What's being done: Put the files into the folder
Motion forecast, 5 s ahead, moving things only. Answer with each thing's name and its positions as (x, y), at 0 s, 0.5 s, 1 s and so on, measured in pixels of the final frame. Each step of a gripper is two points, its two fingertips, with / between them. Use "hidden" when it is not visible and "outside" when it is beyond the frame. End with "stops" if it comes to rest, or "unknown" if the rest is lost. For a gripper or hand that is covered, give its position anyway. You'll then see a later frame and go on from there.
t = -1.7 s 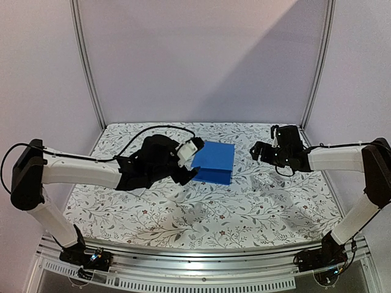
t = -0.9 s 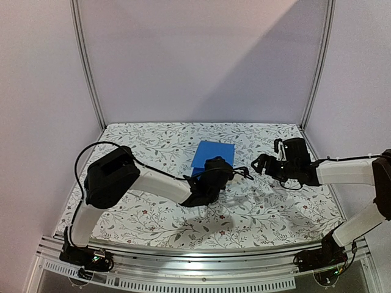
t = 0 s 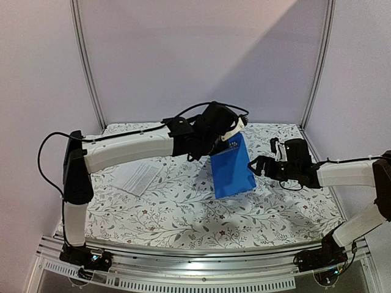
blue folder with metal clip: (232, 166) (234, 167) (228, 174) (221, 178) (226, 171) (226, 194) (220, 199) (219, 204) (227, 198) (234, 197) (229, 199)
left gripper: (229, 146)/(226, 146) (215, 141)/(213, 141) (202, 146)/(201, 144) (189, 157)/(189, 154) (189, 146)/(189, 144) (186, 169)/(186, 167) (171, 184)/(171, 182) (167, 187)/(166, 185) (188, 152)/(186, 151) (229, 143)/(226, 143) (224, 170)/(222, 169)
right gripper: (247, 165)/(255, 172) (248, 158)/(254, 164) (249, 146)/(255, 155) (238, 149)/(248, 160) (227, 158)/(238, 166) (227, 166)/(231, 167) (231, 189)/(233, 190) (225, 197)/(227, 199) stops

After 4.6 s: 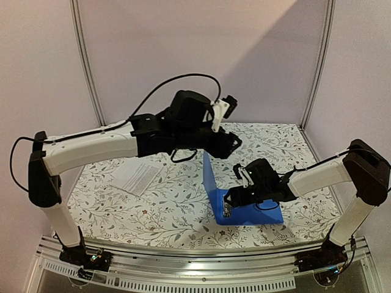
blue folder with metal clip: (235, 197) (226, 199) (218, 206) stops
left gripper: (241, 143)/(238, 143) (218, 179)/(216, 179) (204, 204)/(202, 203) (204, 210)/(202, 209) (204, 210)/(203, 208) (205, 208)/(204, 206) (206, 206)/(205, 204) (214, 200)/(213, 199) (224, 193)/(222, 191) (222, 195)/(220, 194) (222, 198)/(221, 196)
right gripper: (224, 198)/(225, 200) (224, 198)/(225, 200) (225, 199)/(227, 201) (225, 201)/(227, 203) (224, 203)/(226, 205) (222, 205)/(224, 207) (221, 207)/(223, 209) (222, 209)/(224, 210) (224, 210)/(227, 212) stops

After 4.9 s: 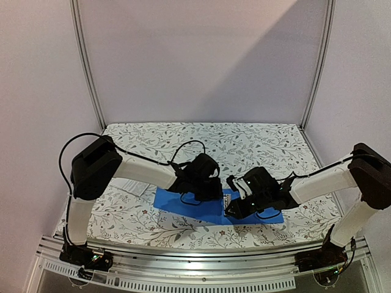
blue folder with metal clip: (218, 204) (221, 201) (222, 198) (215, 202) (209, 204) (206, 204) stops
left gripper: (222, 198)/(220, 197) (227, 196)/(225, 195) (230, 193)/(228, 192) (221, 196)/(219, 195) (211, 198)/(209, 198) (206, 199)/(204, 198) stops
right gripper: (225, 212)/(227, 214) (224, 212)/(226, 214) (226, 211)/(228, 213) (226, 208)/(228, 210) (223, 204)/(225, 206) (217, 207)/(219, 209) (213, 211)/(215, 213) stops

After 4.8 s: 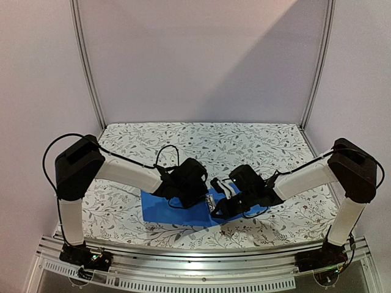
blue folder with metal clip: (205, 204) (205, 203) (210, 202) (215, 199) stops
left gripper: (205, 199)/(203, 198) (207, 198)/(205, 197) (212, 195)/(210, 194) (225, 181)/(224, 179) (231, 182)/(229, 181) (223, 207)/(219, 207) (218, 196)/(213, 197) (208, 169)/(203, 170) (155, 162)/(152, 160) (132, 182)/(135, 174) (129, 200)/(135, 189)
right gripper: (211, 214)/(213, 216) (213, 208)/(215, 210) (210, 200)/(212, 203) (217, 192)/(218, 194) (232, 188)/(234, 190) (239, 199)/(240, 201) (239, 203)/(240, 205) (237, 200)/(238, 202) (223, 184)/(224, 186) (211, 187)/(212, 190) (205, 194)/(206, 197)

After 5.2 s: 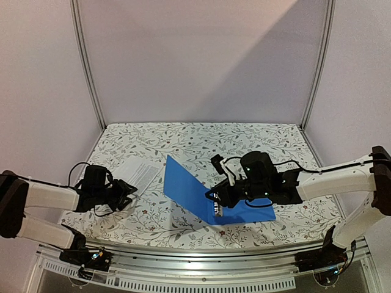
printed white sheet: (137, 176) (137, 175) (136, 173) (131, 172) (125, 174) (113, 164) (159, 127) (206, 136) (217, 167) (224, 174) (237, 174)
left gripper: (132, 200)/(137, 189) (140, 197)/(144, 188) (142, 190)/(142, 187) (132, 175)/(132, 173) (122, 176)/(122, 173) (120, 143)/(120, 141) (169, 109)/(169, 107) (216, 132)/(216, 130) (228, 163)/(228, 160) (235, 173)/(235, 171) (243, 177)/(243, 174)
right gripper: (205, 194)/(206, 197) (207, 194)/(208, 196) (208, 194)/(209, 197) (207, 194)/(208, 197) (172, 188)/(174, 191) (163, 191)/(167, 190) (217, 150)/(233, 139) (247, 152)/(262, 144) (249, 170)/(259, 165) (248, 185)/(255, 176) (240, 195)/(249, 175)

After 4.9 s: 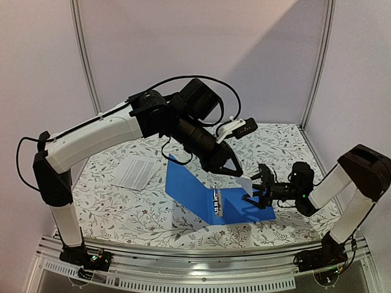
printed white sheet: (235, 174) (243, 175) (249, 174) (249, 171) (238, 170) (239, 160) (230, 146) (222, 160) (229, 171) (229, 176) (229, 179)
left gripper: (242, 175)/(242, 173) (245, 180)/(245, 178) (245, 184)/(245, 181) (233, 188)/(233, 185) (217, 183)/(217, 181) (217, 168)/(217, 165) (228, 145)/(228, 142) (229, 158)/(229, 156) (240, 171)/(240, 168) (234, 192)/(234, 189) (225, 204)/(225, 201)
right gripper: (242, 197)/(250, 178) (236, 190)/(246, 168) (233, 186)/(244, 159) (244, 183)/(250, 151) (246, 180)/(251, 149) (246, 179)/(251, 149) (240, 178)/(250, 153) (237, 172)/(246, 146) (235, 174)/(241, 149) (238, 173)/(241, 150) (241, 168)/(243, 151)

